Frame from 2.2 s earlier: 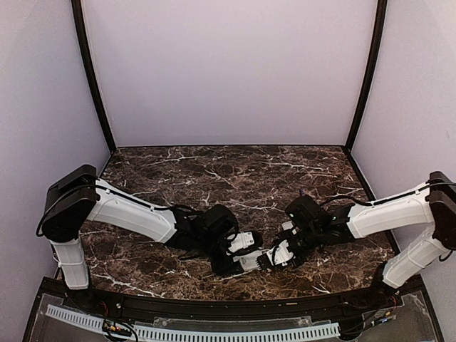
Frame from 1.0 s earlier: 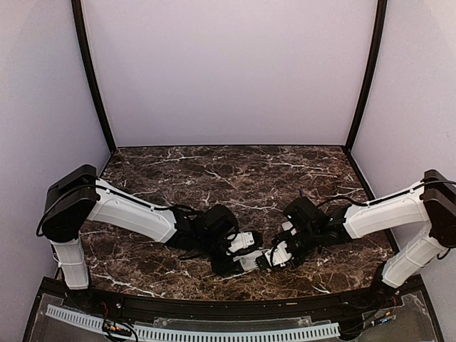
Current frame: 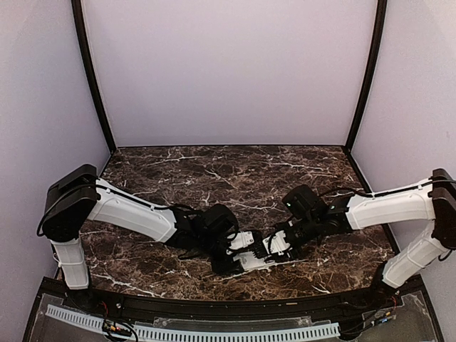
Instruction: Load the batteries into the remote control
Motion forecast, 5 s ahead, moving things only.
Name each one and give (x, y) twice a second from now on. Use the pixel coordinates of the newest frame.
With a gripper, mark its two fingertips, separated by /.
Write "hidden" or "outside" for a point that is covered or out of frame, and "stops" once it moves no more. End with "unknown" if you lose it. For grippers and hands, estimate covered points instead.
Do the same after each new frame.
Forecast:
robot's left gripper: (236, 256)/(240, 272) (236, 252)/(242, 274) (215, 239)/(228, 263) (197, 233)/(216, 252) (196, 234)/(216, 253) (196, 235)/(215, 255) (196, 235)/(215, 255) (196, 235)/(215, 255) (200, 235)/(218, 255) (199, 235)/(217, 255) (210, 217)/(229, 236)
robot's right gripper: (265, 259)/(261, 250) (282, 214)/(283, 201) (277, 219)/(281, 219) (270, 252)/(272, 252) (268, 258)/(270, 258) (267, 257)/(268, 257) (287, 192)/(296, 193) (300, 193)/(310, 193) (300, 192)/(306, 191) (303, 191)/(303, 191) (291, 161)/(292, 161)

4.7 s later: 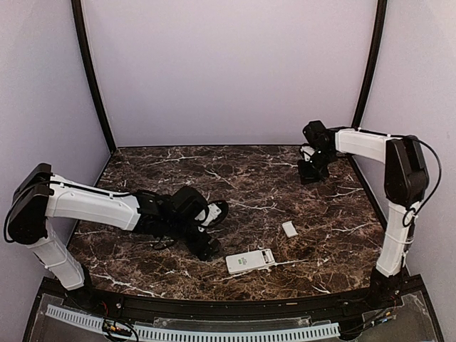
purple battery: hidden hidden (285, 150) (293, 156) (292, 165) (286, 174) (281, 213) (279, 228) (277, 241) (273, 242) (268, 244)
robot's left gripper: (203, 231)/(221, 251) (220, 202)/(240, 220) (260, 165)/(278, 184) (264, 177)/(277, 205) (269, 172)/(283, 201) (231, 219)/(244, 246) (228, 245)/(238, 271) (232, 254)/(240, 279) (232, 258)/(238, 276) stops
robot's right gripper: (303, 182)/(304, 182) (283, 153)/(284, 154) (285, 147)/(286, 148) (300, 149)/(300, 148) (292, 161)/(292, 160) (284, 171)/(284, 171) (280, 209)/(280, 208) (278, 225)/(279, 225) (275, 238)/(276, 238) (273, 240)/(274, 240) (266, 245)/(266, 245)

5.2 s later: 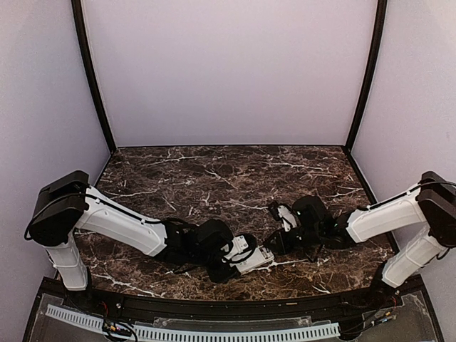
robot's left gripper: (230, 258)/(238, 273) (230, 258)/(238, 273) (230, 258)/(238, 273) (228, 253)/(238, 272) (236, 250)/(246, 270) stops
robot's right gripper: (264, 243)/(265, 243) (263, 245)/(264, 244) (267, 248)/(267, 247) (265, 247)/(266, 247) (266, 247)/(267, 247) (267, 247)/(268, 247) (267, 249)/(268, 249) (265, 252)/(269, 251) (272, 245)/(278, 243) (269, 248)/(273, 247) (268, 252)/(269, 252)

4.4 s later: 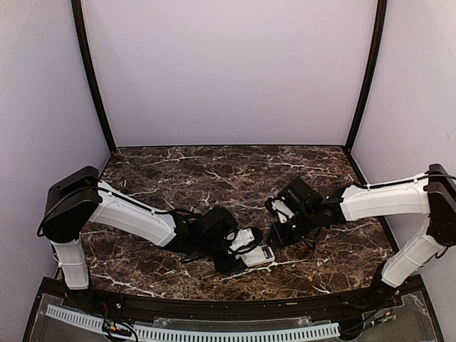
robot's right gripper: (268, 243)/(272, 242) (268, 254)/(270, 253) (267, 248)/(267, 248) (268, 252)/(269, 252) (268, 260)/(273, 259) (268, 257)/(272, 256) (268, 255)/(271, 254) (268, 256)/(272, 255) (269, 257)/(272, 256) (265, 256)/(269, 255) (264, 255)/(266, 254)

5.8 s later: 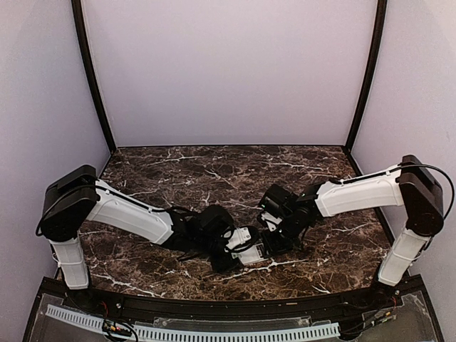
robot's left gripper: (235, 250)/(241, 268) (238, 252)/(242, 267) (235, 250)/(240, 265) (234, 251)/(240, 266) (224, 250)/(230, 273) (221, 250)/(228, 272) (219, 250)/(226, 272) (216, 243)/(224, 266) (219, 246)/(229, 271) (226, 246)/(234, 268) (229, 246)/(237, 266)
robot's right gripper: (265, 256)/(270, 255) (266, 257)/(269, 256) (267, 254)/(269, 254) (264, 220)/(273, 217) (243, 219)/(252, 208) (247, 229)/(250, 221) (248, 227)/(249, 226) (257, 196)/(258, 196) (260, 226)/(261, 226) (260, 235)/(261, 235) (257, 243)/(257, 243)

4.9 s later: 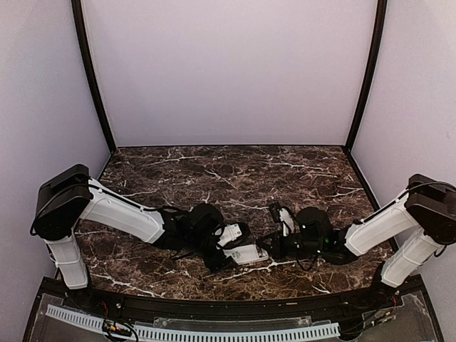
robot's right gripper: (257, 242)/(258, 242) (262, 237)/(263, 237) (263, 241)/(263, 240) (260, 238)/(261, 238) (258, 238)/(258, 238) (261, 221)/(263, 220) (252, 220)/(262, 217) (250, 231)/(260, 227) (253, 231)/(256, 230) (260, 225)/(261, 224) (271, 223)/(272, 222)

